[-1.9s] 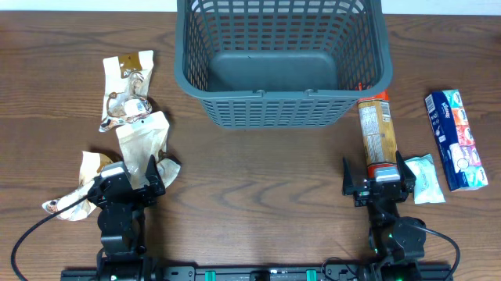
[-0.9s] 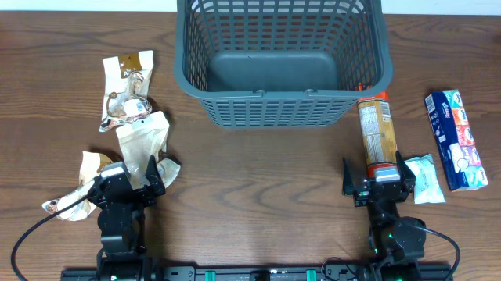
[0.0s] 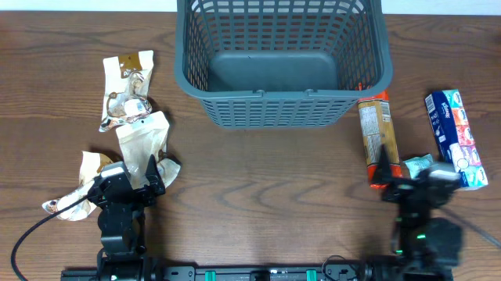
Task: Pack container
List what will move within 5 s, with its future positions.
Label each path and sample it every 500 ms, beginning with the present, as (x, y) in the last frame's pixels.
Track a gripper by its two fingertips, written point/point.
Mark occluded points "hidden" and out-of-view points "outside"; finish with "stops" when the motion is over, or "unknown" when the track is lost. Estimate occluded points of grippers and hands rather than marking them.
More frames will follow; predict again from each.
orange-ended spaghetti pack: (379, 138) (379, 138) (379, 138) (379, 138) (379, 138) (379, 138) (379, 138) (379, 137) (383, 121) (420, 58) (358, 34)
right gripper: (384, 147)/(435, 155) (422, 137)/(438, 111) (414, 127)/(420, 100) (393, 124)/(399, 98) (376, 124)/(385, 99) (366, 129)/(382, 106) (359, 132)/(381, 114) (364, 129)/(388, 121) (375, 114)/(392, 109) (413, 55)/(429, 56) (357, 35)/(368, 29)

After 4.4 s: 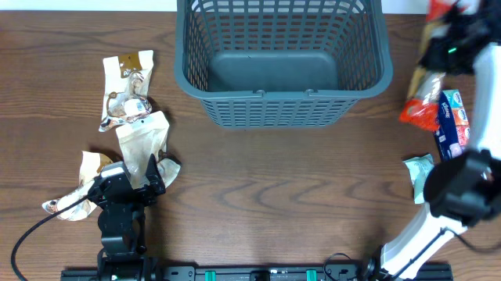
orange-ended spaghetti pack: (432, 62) (370, 39) (308, 15) (291, 77) (284, 90) (277, 103) (272, 110) stops
right gripper: (424, 59)/(441, 61) (368, 39)/(380, 34) (312, 19)/(319, 8) (291, 86)/(296, 69) (370, 90)/(372, 73) (449, 94)/(448, 77) (484, 113)/(485, 93) (454, 155)/(465, 125) (453, 147)/(456, 120) (442, 144)/(460, 127) (437, 142)/(465, 134)

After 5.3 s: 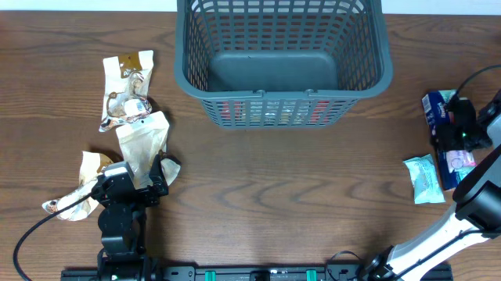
blue tissue multipack: (451, 140) (464, 72) (444, 18) (340, 28) (309, 46) (284, 60) stops
right gripper: (436, 141)/(463, 136) (450, 69)/(477, 68) (433, 16)/(456, 14) (334, 40)/(347, 18) (309, 59)/(318, 33) (304, 78)/(307, 51) (382, 99)/(371, 77) (410, 137)/(400, 114) (409, 171)/(408, 144) (416, 177)/(417, 151) (415, 188)/(423, 162)

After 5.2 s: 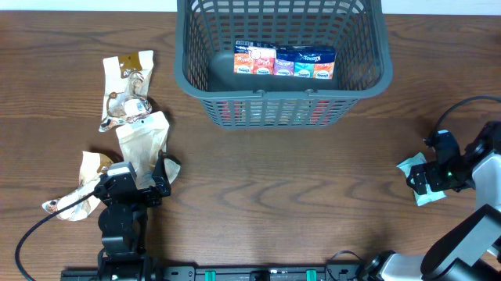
small teal packet: (422, 179) (422, 179) (422, 179) (425, 168) (433, 133) (431, 21) (299, 34) (286, 68) (276, 81) (273, 84) (273, 84)
left gripper: (106, 164)/(161, 151) (106, 164)/(161, 151) (106, 164)/(161, 151) (106, 164)/(161, 151) (106, 164)/(161, 151) (106, 164)/(161, 151) (106, 164)/(161, 151) (104, 159)/(156, 151) (101, 151)/(146, 151) (111, 135)/(145, 146) (126, 116)/(145, 138)
right gripper: (413, 190)/(424, 165) (409, 188)/(427, 169) (409, 187)/(427, 171) (415, 176)/(431, 161) (428, 141)/(440, 126) (433, 33)/(438, 16) (303, 42)/(310, 28) (321, 54)/(324, 38) (361, 27)/(361, 9) (377, 45)/(378, 24) (385, 78)/(388, 54)

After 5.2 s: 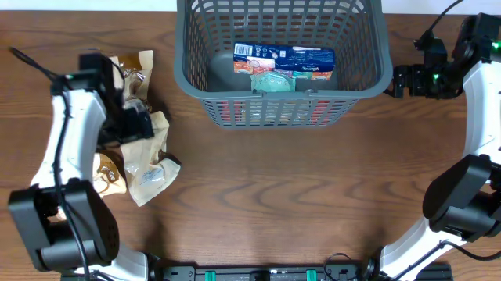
plain beige pouch: (147, 158) (147, 159) (148, 161) (143, 148) (112, 60) (214, 2) (264, 45) (276, 74) (271, 83) stops
left gripper: (133, 108)/(146, 134) (130, 134)/(161, 140) (132, 151)/(165, 146) (132, 140)/(148, 135) (99, 69)/(116, 60) (196, 9)/(205, 3) (256, 53)/(269, 43) (273, 77)/(300, 55) (182, 65)/(215, 41) (117, 63)/(150, 51) (107, 76)/(142, 76)
right gripper: (388, 94)/(393, 69) (386, 95)/(392, 69) (385, 96)/(391, 69) (385, 96)/(391, 69) (385, 96)/(391, 69) (385, 96)/(391, 69) (384, 97)/(390, 69) (382, 97)/(389, 70) stops

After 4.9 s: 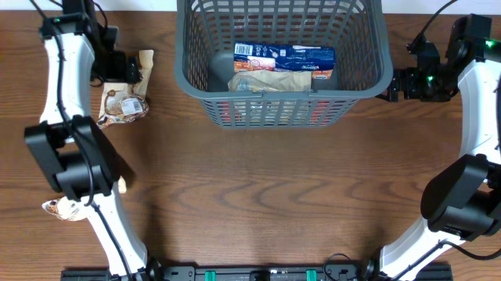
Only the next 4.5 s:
beige pouch with brown print: (126, 89) (127, 89) (125, 81) (121, 20) (236, 30) (261, 52) (263, 64) stops
left gripper: (105, 74)/(141, 73) (114, 86)/(144, 85) (119, 76)/(135, 75) (114, 25)/(130, 23) (224, 41)/(235, 30) (251, 63)/(263, 44) (213, 93)/(222, 67) (145, 121)/(148, 92) (77, 148)/(74, 116) (106, 203)/(96, 151)

